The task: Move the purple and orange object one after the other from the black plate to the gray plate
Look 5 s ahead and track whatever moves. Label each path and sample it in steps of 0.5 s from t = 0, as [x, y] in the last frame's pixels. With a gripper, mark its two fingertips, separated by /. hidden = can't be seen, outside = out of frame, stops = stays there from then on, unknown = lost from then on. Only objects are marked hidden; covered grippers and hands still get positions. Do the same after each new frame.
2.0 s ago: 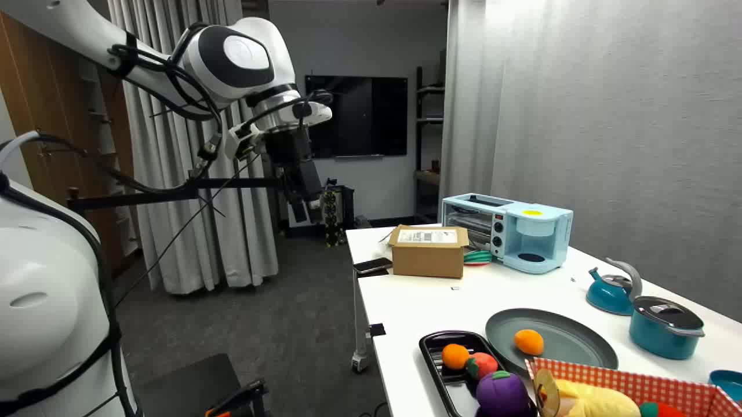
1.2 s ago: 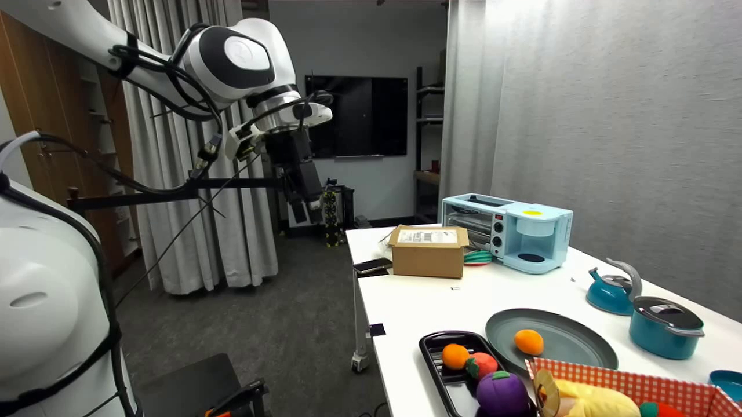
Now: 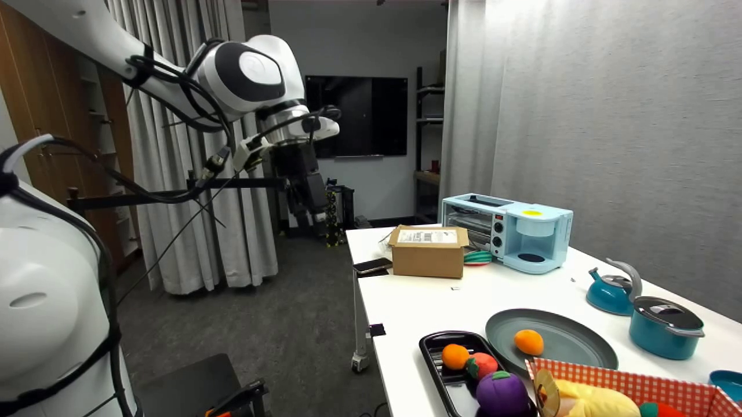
purple plush fruit: [502, 394] [502, 394] [502, 394] [502, 394] [502, 394] [502, 394] [501, 395] [501, 396] [501, 380] [501, 359] [513, 345]
red plush fruit with green leaves: [481, 366] [481, 366] [481, 366] [481, 366] [481, 366] [481, 367] [481, 369] [481, 371] [479, 365] [477, 356] [475, 351]
gripper: [323, 232]/[308, 232] [352, 264]/[338, 262] [390, 298]/[375, 291] [444, 334]/[423, 323] [477, 368]/[451, 354] [504, 375]/[475, 360] [525, 383]/[494, 368] [521, 400]/[492, 384] [511, 400]/[497, 392] [499, 366]/[490, 362] [523, 344]/[514, 341]

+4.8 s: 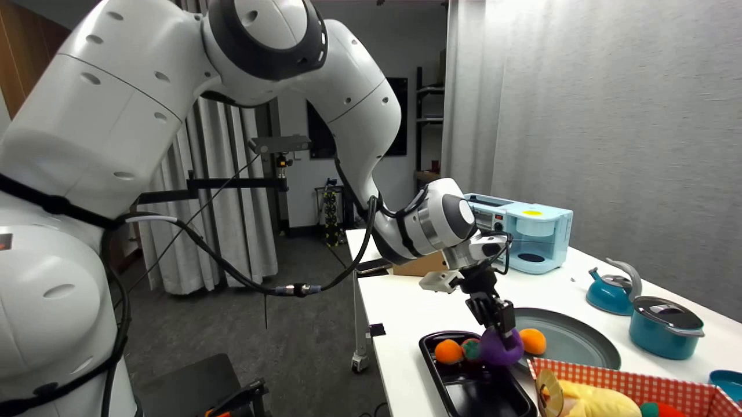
purple plush fruit: [501, 346] [530, 342] [540, 329] [548, 319] [534, 341] [528, 344] stops
oval orange plush fruit: [531, 341] [539, 337] [540, 334] [541, 331] [533, 323] [521, 325] [512, 329] stops
round gray plate: [555, 343] [560, 339] [559, 336] [559, 332] [558, 321] [560, 326] [561, 333] [559, 335] stops
gripper: [509, 347]/[501, 344] [539, 344]/[530, 342] [553, 334]/[545, 332] [556, 319]/[548, 317] [540, 348]/[532, 345] [534, 343]/[527, 341] [533, 343]/[525, 340] [535, 343]/[515, 338] [532, 337]/[508, 330] [529, 322]/[505, 316] [490, 321]/[469, 317]

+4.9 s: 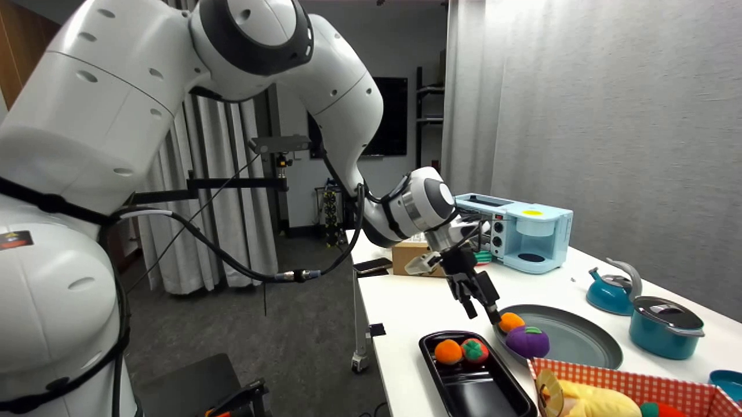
gripper: [496, 321]/[475, 317] [464, 332]/[445, 327] [463, 361]/[443, 354] [468, 355]/[447, 349] [471, 340]/[450, 334] [455, 330]/[434, 325] [450, 339]/[429, 334] [459, 341]/[437, 336] [468, 349]/[446, 343] [468, 361]/[446, 355] [466, 364]/[456, 361]

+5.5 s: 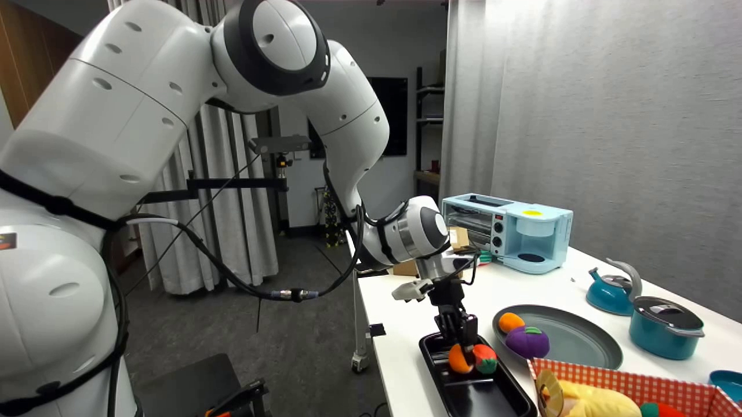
plush orange half: [461, 358] [479, 336] [495, 321] [502, 326] [519, 314] [523, 313] [523, 319] [522, 318] [528, 319] [534, 320] [527, 316]
red plush fruit with green leaves: [483, 359] [494, 350] [516, 357] [526, 375] stops
gripper: [471, 362]/[465, 360] [487, 341]/[482, 340] [505, 324]/[500, 323] [511, 330]/[506, 329] [529, 317]/[524, 317] [535, 312]/[530, 312] [532, 323]/[527, 322] [534, 321]/[528, 320] [538, 321]/[519, 319] [541, 315]/[518, 314] [543, 294]/[520, 294]

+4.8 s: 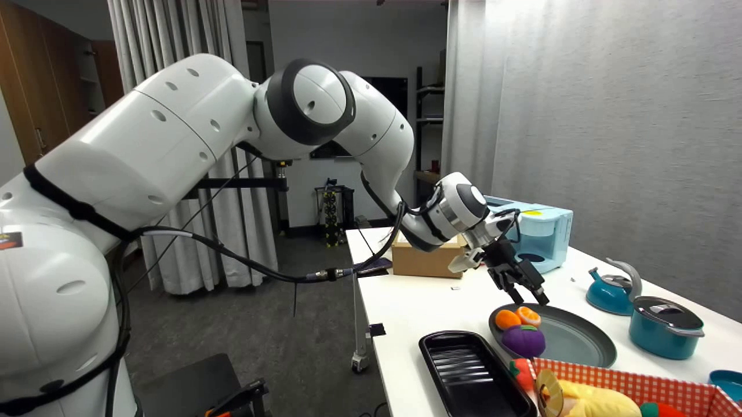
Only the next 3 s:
gripper: [544, 303]/[521, 303] [529, 287]/[507, 288] [479, 279]/[460, 283] [424, 271]/[398, 271] [406, 266]/[378, 258] [382, 268]/[359, 253] [373, 273]/[352, 256]

